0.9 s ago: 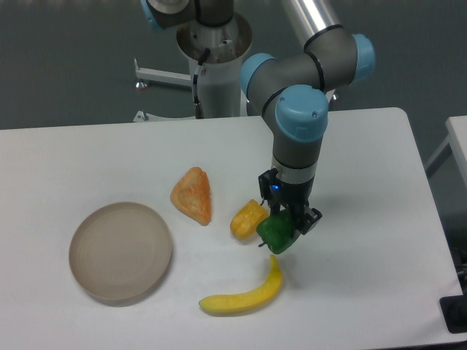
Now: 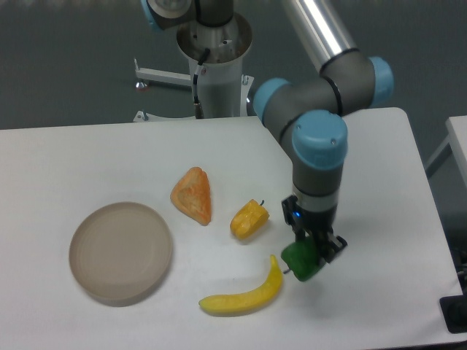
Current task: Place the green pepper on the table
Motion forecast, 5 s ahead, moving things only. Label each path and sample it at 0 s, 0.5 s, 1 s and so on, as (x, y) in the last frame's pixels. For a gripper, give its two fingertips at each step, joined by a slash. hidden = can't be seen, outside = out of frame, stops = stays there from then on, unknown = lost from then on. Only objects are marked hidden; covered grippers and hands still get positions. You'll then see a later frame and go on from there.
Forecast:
green bell pepper: (303, 260) (340, 294) (371, 309) (379, 314) (379, 314) (379, 314) (379, 313) (379, 313) (378, 313) (377, 311) (361, 291)
gripper: (317, 257)/(303, 243) (359, 294)/(344, 279) (389, 310)/(374, 294) (396, 314)/(381, 298) (397, 314)/(382, 298) (397, 314)/(382, 298) (396, 313)/(381, 297) (396, 313)/(381, 297) (395, 313)/(381, 297) (395, 312)/(380, 296) (381, 292)/(367, 276)

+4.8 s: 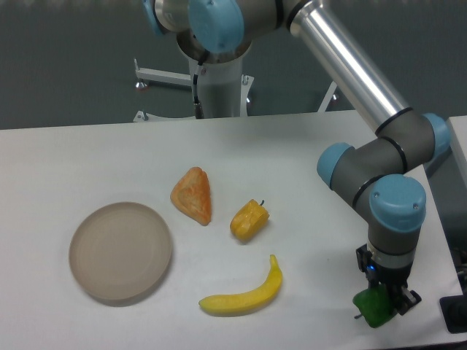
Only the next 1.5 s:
green bell pepper: (374, 306) (345, 272) (322, 246) (318, 246)
gripper: (393, 310)/(378, 294) (358, 261)/(345, 246) (333, 248)/(321, 234) (333, 250)/(318, 232)

